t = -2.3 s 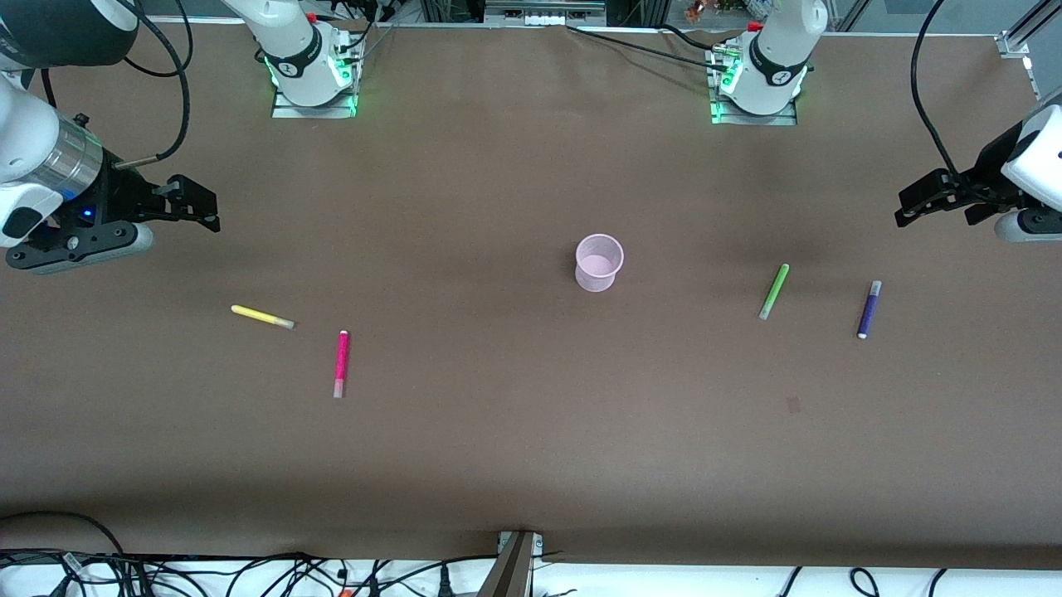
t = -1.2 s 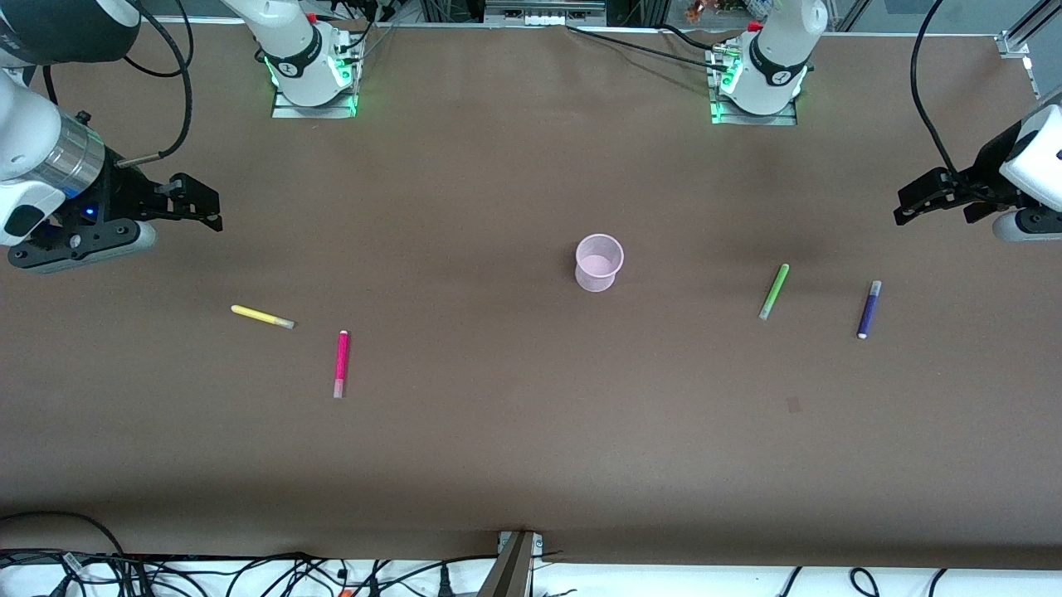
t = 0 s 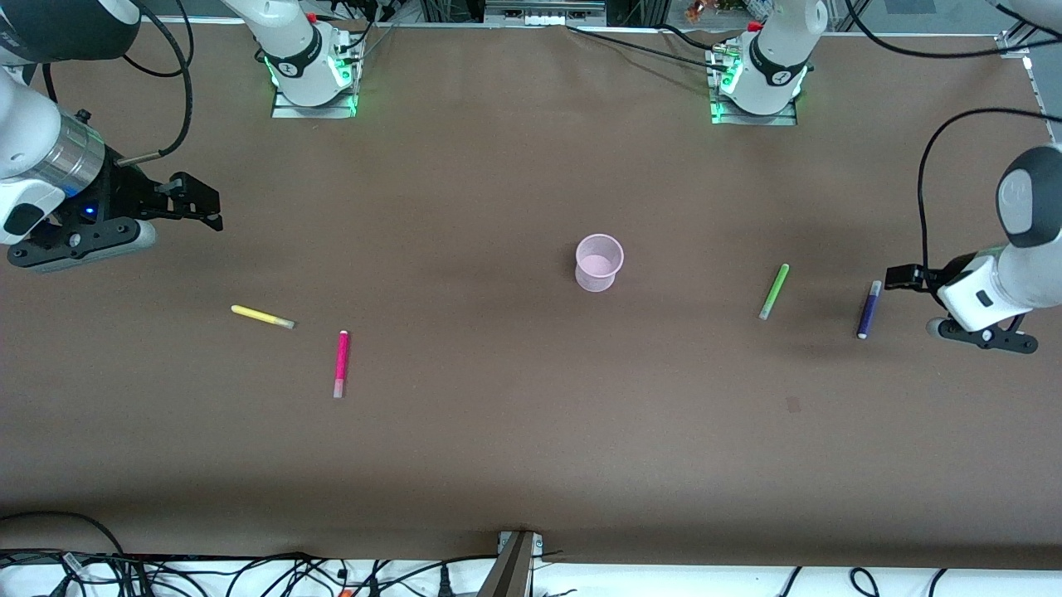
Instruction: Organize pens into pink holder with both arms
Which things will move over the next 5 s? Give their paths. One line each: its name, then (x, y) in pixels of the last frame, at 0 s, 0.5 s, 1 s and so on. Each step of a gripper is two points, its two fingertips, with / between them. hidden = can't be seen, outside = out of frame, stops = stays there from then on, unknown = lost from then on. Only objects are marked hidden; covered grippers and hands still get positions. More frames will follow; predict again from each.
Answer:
purple pen: (868, 308) (868, 308) (868, 308) (868, 308) hidden hidden hidden (699, 279) (623, 284) (588, 278) (586, 270)
robot's left gripper: (890, 283)/(943, 293) (859, 306)/(903, 323) (849, 314)/(889, 340) (849, 311)/(879, 331) (856, 322)/(864, 328) (854, 325)/(862, 331) (795, 311)/(801, 318) (684, 282)/(688, 290) (597, 297)/(601, 306) (579, 275)/(583, 284) (567, 259)/(570, 268)
robot's right gripper: (152, 241)/(217, 226) (152, 241)/(217, 226) (152, 241)/(217, 226) (152, 241)/(217, 226) (156, 241)/(221, 225) (182, 253)/(244, 236) (209, 277)/(265, 261) (213, 282)/(268, 267) (240, 297)/(292, 295) (310, 325)/(354, 328) (318, 335)/(358, 340)

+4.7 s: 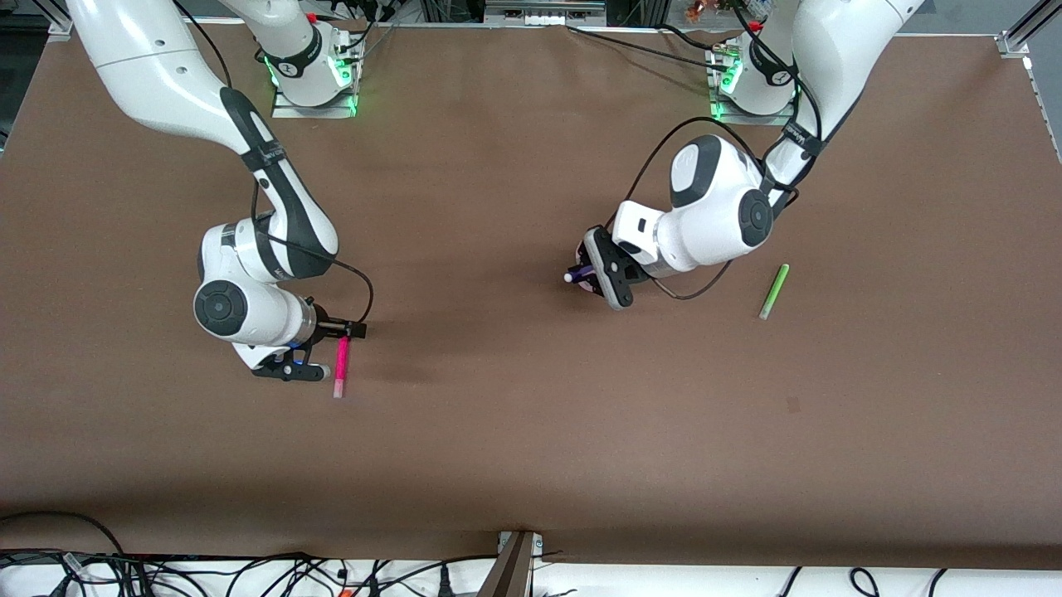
pink pen: (342, 363) (340, 364) (338, 365) (340, 365) (402, 326) (465, 288) (555, 255) (610, 239) (619, 242) (619, 248) (619, 252)
robot's left gripper: (572, 269)/(576, 278) (564, 253)/(571, 270) (562, 231)/(583, 276) (681, 218)/(710, 264) (773, 215)/(822, 253) (867, 213)/(933, 240) (917, 209)/(985, 214) stops
robot's right gripper: (314, 328)/(357, 332) (321, 337)/(358, 341) (335, 337)/(352, 339) (338, 337)/(345, 338) (371, 307)/(379, 308) (467, 262)/(474, 267) (586, 225)/(591, 233) (638, 218)/(642, 226) (645, 224)/(647, 233) (643, 232)/(645, 241) (643, 239)/(645, 248)

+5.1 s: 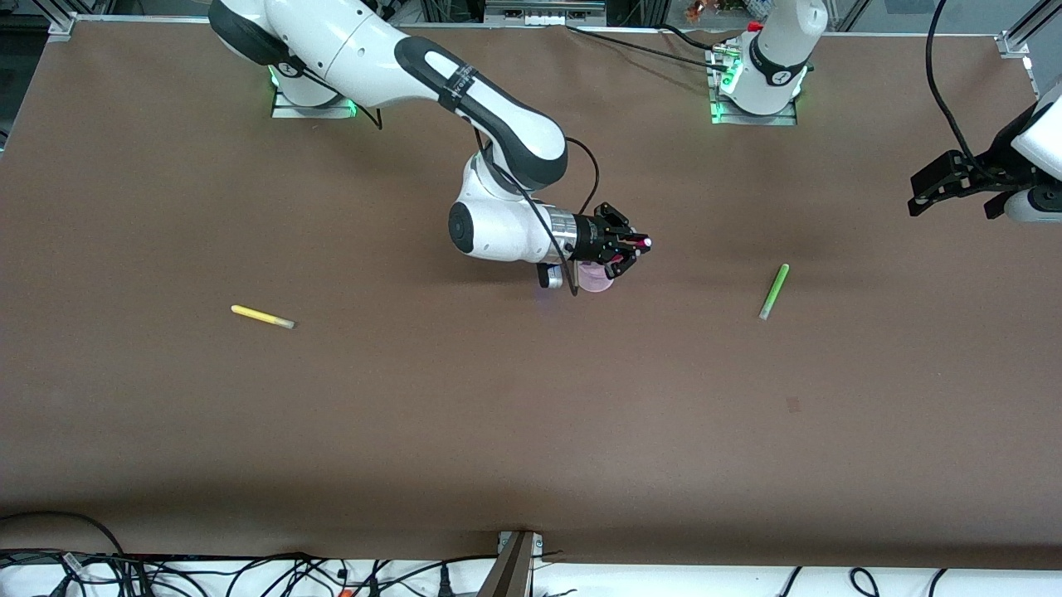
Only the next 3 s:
robot's right gripper: (644, 240)/(646, 249) (645, 244)/(647, 253) (638, 247)/(643, 265) (600, 245)/(621, 286) (452, 282)/(478, 321) (345, 268)/(389, 286) (211, 254)/(272, 250)

